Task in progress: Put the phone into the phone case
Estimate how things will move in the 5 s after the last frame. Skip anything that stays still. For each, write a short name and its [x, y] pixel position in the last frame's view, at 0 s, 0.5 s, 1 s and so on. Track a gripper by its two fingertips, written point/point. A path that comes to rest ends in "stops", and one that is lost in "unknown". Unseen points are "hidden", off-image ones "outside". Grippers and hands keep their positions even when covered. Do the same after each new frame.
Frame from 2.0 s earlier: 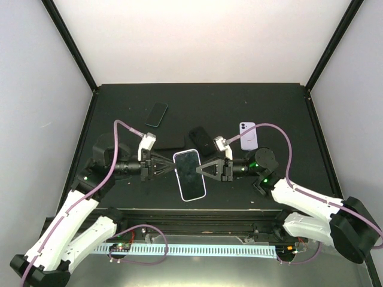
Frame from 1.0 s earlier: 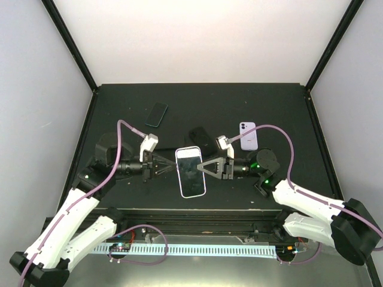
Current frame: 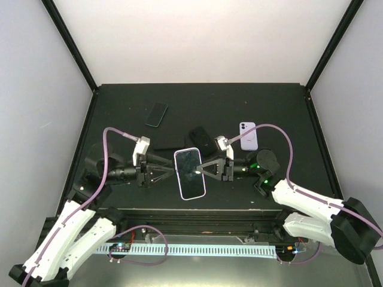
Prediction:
phone in purple case: [190, 174] [190, 172] [191, 174] [194, 178] [192, 177] [191, 174] [189, 172] [188, 167] [187, 158] [185, 156] [186, 162]
robot's left gripper: [171, 163]/[173, 170] [176, 164]/[176, 165] [176, 169]/[176, 169] [173, 162]/[175, 167] [171, 162]/[172, 170] [175, 158]/[178, 162] [176, 157]/[177, 157] [175, 156]/[177, 157] [174, 170]/[177, 170] [176, 169]/[177, 169] [163, 166]/[175, 164]
robot's right gripper: [197, 168]/[196, 167] [196, 167]/[195, 167] [197, 169]/[197, 169] [202, 172]/[201, 172] [199, 170]/[199, 170] [196, 169]/[196, 169] [194, 166]/[194, 166] [194, 164]/[194, 163] [194, 152]/[194, 152] [191, 151]/[192, 151] [192, 157]/[192, 157]

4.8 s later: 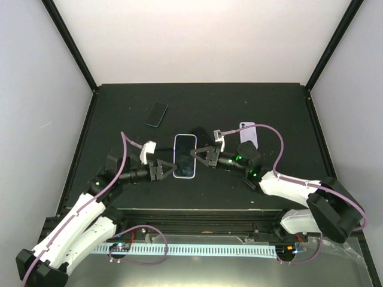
phone in purple case: [185, 156] [187, 173] [190, 175] stops
black phone case: [202, 141] [202, 141] [202, 141] [202, 141] [203, 142] [203, 142] [204, 145] [195, 154] [185, 158] [178, 162] [168, 171]
robot's left gripper: [170, 168]/[176, 167] [157, 167]/[172, 165] [154, 167]/[171, 165] [154, 165]/[171, 164] [156, 167]/[172, 166] [156, 167]/[172, 166] [156, 167]/[169, 163] [168, 157]/[174, 154] [174, 149]/[176, 148] [175, 148]/[175, 148] [169, 155]/[169, 155]
robot's right gripper: [191, 152]/[192, 152] [190, 168]/[191, 168] [194, 169]/[195, 170] [196, 152]/[209, 149] [195, 141]/[212, 133] [196, 144]/[210, 136] [198, 147]/[211, 141] [188, 153]/[197, 150] [179, 159]/[182, 158] [180, 160]/[182, 160] [185, 161]/[193, 160]

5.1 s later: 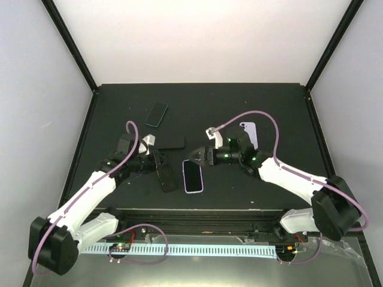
black phone case: [165, 174] [172, 182] stops
black phone: [169, 142] [169, 142] [169, 142] [169, 142] [169, 143] [169, 147] [174, 150] stops
robot's left gripper: [168, 161]/[168, 161] [171, 168]/[175, 166] [156, 144]/[170, 140] [157, 125]/[172, 122] [158, 132]/[172, 129] [154, 146]/[168, 143] [161, 153]/[175, 153] [166, 144]/[184, 148] [165, 145]/[182, 150] [167, 145]/[181, 149] [163, 146]/[178, 149]
robot's right gripper: [187, 156]/[199, 154] [201, 150]/[219, 147] [200, 152]/[219, 148] [199, 151]/[216, 147] [200, 151]/[217, 146] [202, 153]/[219, 148] [202, 154]/[219, 149] [203, 155]/[220, 149] [204, 154]/[221, 149] [204, 154]/[221, 149] [204, 156]/[221, 152]

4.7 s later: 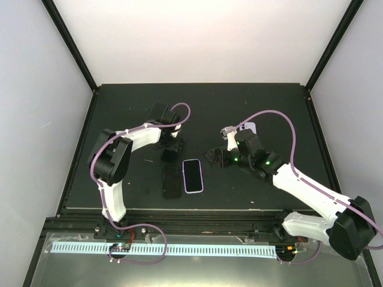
black phone: [173, 148] [172, 151] [172, 157] [174, 164] [174, 164] [173, 164] [172, 171] [172, 176] [171, 180] stops
robot's left gripper: [166, 145]/[180, 149] [161, 144]/[176, 146] [164, 161]/[179, 158] [169, 165]/[182, 160] [170, 166]/[182, 160] [168, 166]/[180, 161] [164, 167]/[179, 161] [159, 172]/[173, 165] [160, 178]/[173, 171] [162, 178]/[171, 174] [161, 178]/[166, 176]
robot's right gripper: [204, 154]/[221, 149] [204, 157]/[220, 153] [199, 166]/[208, 166] [182, 173]/[188, 174] [180, 171]/[182, 172] [180, 172]/[180, 172] [178, 174]/[178, 174] [180, 183]/[180, 183] [178, 185]/[179, 185] stops

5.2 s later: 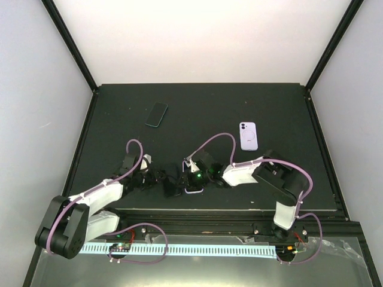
black phone case: [172, 180] [173, 178] [172, 178] [169, 177] [169, 176] [169, 176] [168, 176] [166, 176] [164, 175] stops
black phone: [172, 180] [173, 178] [172, 178] [169, 177] [169, 176] [169, 176] [168, 176] [166, 176] [164, 175] stops
robot's right gripper: [176, 184]/[180, 184] [174, 177]/[182, 177] [170, 175]/[180, 175] [168, 171]/[177, 173] [167, 167]/[175, 170] [167, 167]/[177, 169] [167, 166]/[174, 169] [166, 164]/[172, 167] [165, 164]/[169, 167] [163, 167]/[168, 169] [163, 171]/[167, 173]

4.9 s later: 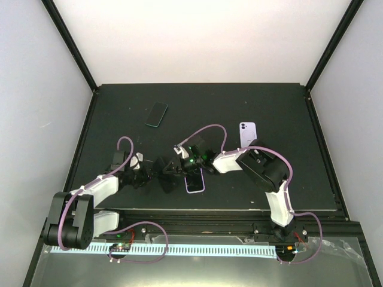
black phone case: [163, 175] [165, 176] [167, 178] [170, 167] [172, 160] [171, 158] [171, 156] [173, 157] [174, 160] [177, 168] [180, 172]
black phone: [163, 175] [165, 176] [167, 178] [170, 167] [172, 160] [171, 158] [171, 156] [173, 157] [174, 160] [177, 168] [180, 172]
robot's left gripper: [155, 177]/[159, 174] [154, 177]/[159, 173] [155, 177]/[159, 173] [155, 177]/[161, 171] [164, 162]/[167, 159] [166, 159]/[166, 159] [166, 157]/[166, 156] [167, 155]/[168, 155] [169, 160]/[169, 160] [172, 168]/[172, 169] [174, 170]/[174, 171]
robot's right gripper: [163, 171]/[167, 173] [165, 173]/[167, 174] [167, 174]/[169, 175] [171, 172]/[172, 172] [176, 159]/[176, 159] [176, 159]/[178, 161] [180, 169]/[183, 171] [182, 171]/[182, 171] [184, 169]/[186, 171] [185, 157]/[188, 157] [186, 153]/[186, 153]

